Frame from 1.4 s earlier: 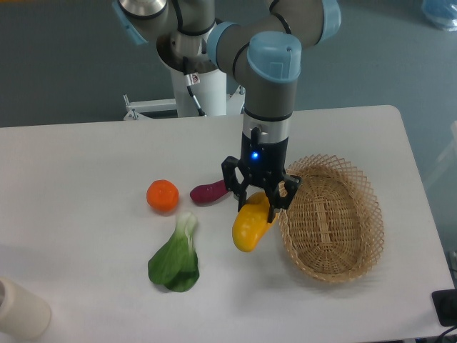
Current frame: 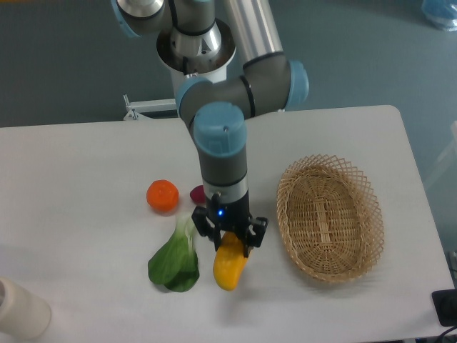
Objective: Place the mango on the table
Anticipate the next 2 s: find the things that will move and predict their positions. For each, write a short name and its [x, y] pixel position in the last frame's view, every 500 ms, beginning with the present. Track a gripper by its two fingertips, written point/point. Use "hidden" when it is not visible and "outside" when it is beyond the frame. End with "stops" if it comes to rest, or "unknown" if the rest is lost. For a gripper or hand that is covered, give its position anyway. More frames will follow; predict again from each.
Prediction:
yellow mango: [230, 261] [227, 286] [225, 291] stops
gripper: [243, 253]/[221, 249] [239, 279]/[219, 274] [240, 285]/[219, 280] [240, 282]/[218, 276] [251, 282]/[213, 272]

